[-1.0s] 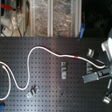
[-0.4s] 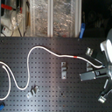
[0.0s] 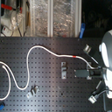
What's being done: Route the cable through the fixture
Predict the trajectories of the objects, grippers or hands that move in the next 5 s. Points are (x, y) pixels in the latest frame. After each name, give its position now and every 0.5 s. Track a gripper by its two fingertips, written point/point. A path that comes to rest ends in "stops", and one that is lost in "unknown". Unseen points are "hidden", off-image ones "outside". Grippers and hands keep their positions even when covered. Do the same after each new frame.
robot's right gripper: (97, 68)/(97, 67) (94, 69)/(94, 68) (90, 69)/(90, 67) (87, 70)/(87, 69) (85, 71)/(85, 70) (83, 72)/(83, 70) (82, 72)/(82, 70) (81, 72)/(81, 70) (80, 72)/(80, 70) (85, 70)/(85, 69) (89, 70)/(89, 69)

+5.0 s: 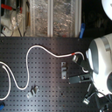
robot's right gripper: (89, 70)/(89, 69) (89, 73)/(89, 72) (88, 74)/(87, 73) (88, 74)/(87, 73) (88, 74)/(87, 73) (88, 73)/(87, 72) (88, 73)/(87, 72) (86, 73)/(86, 72) (83, 73)/(83, 72) (81, 73)/(80, 72) (81, 73)/(80, 73)

